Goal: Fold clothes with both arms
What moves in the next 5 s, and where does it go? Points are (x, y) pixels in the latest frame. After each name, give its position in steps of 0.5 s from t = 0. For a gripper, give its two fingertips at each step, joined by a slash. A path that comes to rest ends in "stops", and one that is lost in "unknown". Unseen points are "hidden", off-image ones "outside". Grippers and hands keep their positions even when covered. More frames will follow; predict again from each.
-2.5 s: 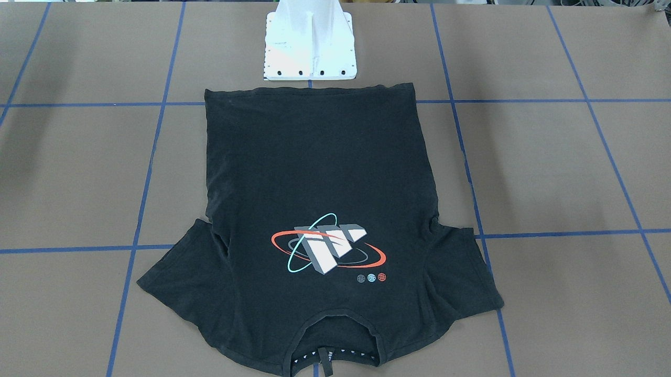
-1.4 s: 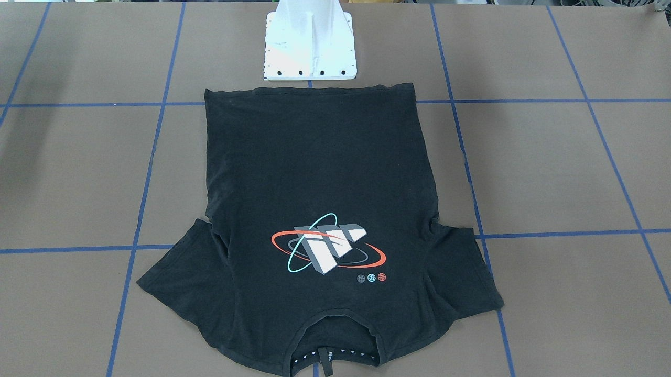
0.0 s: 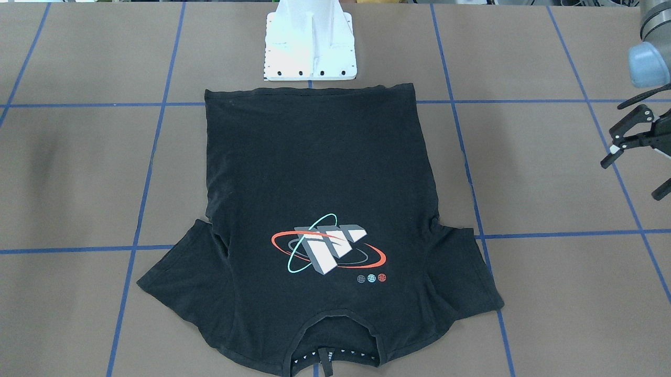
robot's left gripper: (650, 197)/(602, 168) (609, 211)/(563, 183) (588, 214)/(543, 186) (586, 215)/(542, 187) (586, 215)/(542, 188) stops
robot's right gripper: outside (85, 240)/(40, 251) (143, 277)/(104, 284) (159, 279)/(134, 283) (160, 279)/(140, 283) (150, 281)/(146, 282) (149, 284)/(148, 284) (186, 292)/(186, 293) (254, 294)/(253, 294) (273, 301)/(273, 301) (291, 300)/(268, 298)

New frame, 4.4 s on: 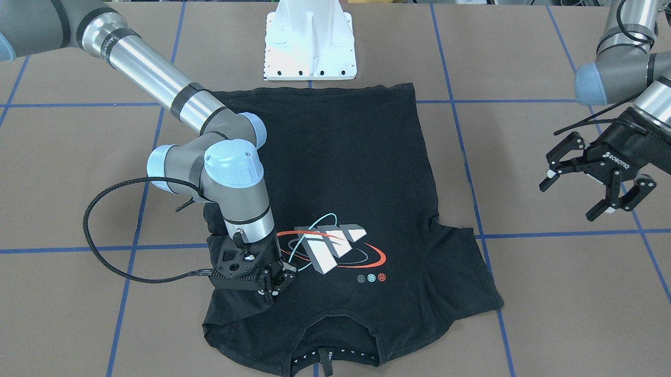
robot's left gripper: (585, 217)/(542, 190) (585, 218)/(542, 191) (577, 236)/(532, 210) (545, 284)/(499, 267) (545, 310)/(500, 299) (531, 312)/(491, 305) (521, 313)/(489, 307) (517, 312)/(491, 309) (516, 309)/(492, 308) (509, 308)/(490, 307) (501, 308)/(496, 307)
robot's right gripper: (273, 300)/(272, 300) (285, 300)/(273, 299) (289, 297)/(246, 294) (211, 289)/(164, 292) (100, 255)/(51, 265) (83, 248)/(33, 259) stops

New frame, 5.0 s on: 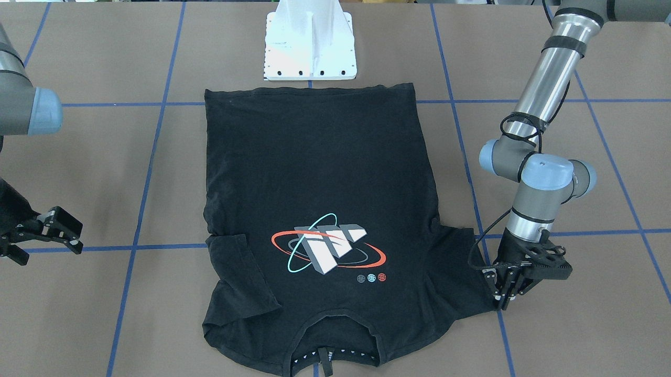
robot's left gripper: (501, 308)/(496, 307) (499, 307)/(498, 307) (491, 306)/(491, 306) (470, 301)/(469, 301) (416, 283)/(416, 283) (377, 284)/(377, 284) (378, 288)/(374, 288) (414, 268)/(377, 258) (440, 198)/(403, 178) (472, 154)/(440, 136) (452, 127)/(424, 116)
robot's right gripper: (80, 250)/(30, 260) (81, 250)/(31, 261) (81, 250)/(32, 260) (81, 250)/(32, 260) (81, 250)/(31, 260) (81, 250)/(31, 260) (81, 250)/(32, 260) (85, 246)/(35, 255) (110, 206)/(65, 212) (146, 139)/(106, 144) (186, 106)/(149, 110)

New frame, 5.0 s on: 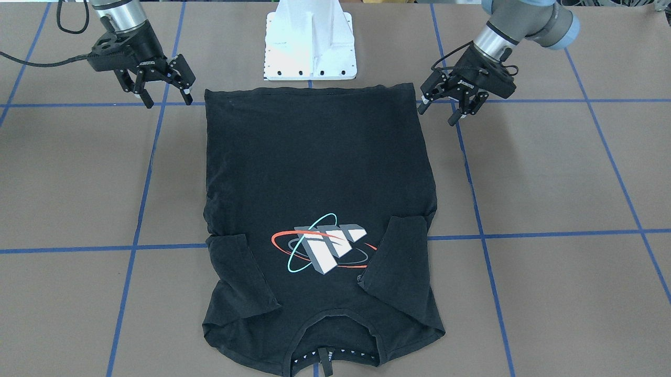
robot's left gripper: (449, 126)/(421, 115) (431, 110)/(405, 102) (427, 98)/(402, 91) (420, 90)/(397, 84) (415, 91)/(399, 87) (414, 90)/(399, 87) (409, 90)/(403, 88) (406, 88)/(406, 88) (405, 86)/(404, 86) stops
robot's right gripper: (188, 105)/(152, 108) (209, 92)/(175, 94) (213, 88)/(179, 92) (213, 87)/(180, 90) (215, 85)/(181, 89) (215, 84)/(182, 88) (215, 84)/(182, 88) (213, 85)/(180, 88) (215, 84)/(184, 87) (221, 81)/(192, 83) (219, 86)/(194, 88)

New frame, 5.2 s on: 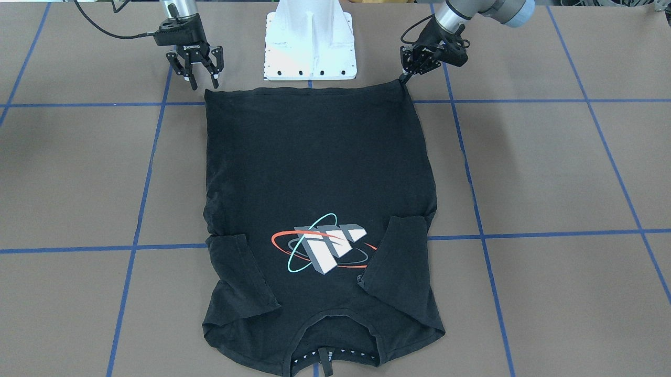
black printed T-shirt: (322, 228) (322, 228) (322, 228) (322, 228) (322, 228) (322, 228) (322, 227) (322, 227) (321, 214) (319, 180) (316, 146)
robot's left gripper: (401, 83)/(401, 83) (401, 83)/(401, 83) (402, 83)/(402, 83) (402, 83)/(402, 83) (402, 83)/(402, 83) (402, 83)/(402, 83) (402, 83)/(402, 83) (402, 83)/(402, 83) (400, 72)/(400, 72) (412, 49)/(412, 49) (422, 5)/(421, 5)
robot's right gripper: (219, 87)/(194, 89) (215, 89)/(199, 91) (220, 94)/(204, 95) (218, 100)/(204, 101) (216, 100)/(202, 101) (217, 99)/(203, 100) (216, 97)/(207, 98) (214, 95)/(213, 95) (214, 80)/(214, 80) (214, 46)/(213, 46) outside

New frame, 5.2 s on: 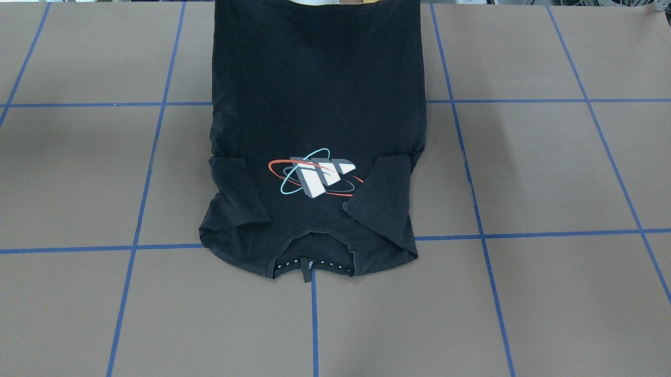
black printed T-shirt: (316, 134) (314, 148) (313, 161) (312, 174) (312, 181) (311, 188) (311, 192) (312, 193) (314, 195) stops
robot's left gripper: outside outside (415, 67)/(415, 67) (416, 127)/(416, 126) (420, 157)/(419, 156) (421, 200)/(421, 200) (422, 231)/(421, 231) (428, 245)/(428, 245) (428, 247)/(428, 247) (427, 249)/(427, 249) (434, 254)/(433, 254)
robot's right gripper: outside outside (209, 24)/(208, 24) (207, 67)/(206, 67) (199, 103)/(198, 103) (194, 156)/(193, 156) (191, 203)/(190, 202) (191, 227)/(190, 227) (187, 231)/(186, 231) (182, 230)/(181, 230) (179, 230)/(178, 229)

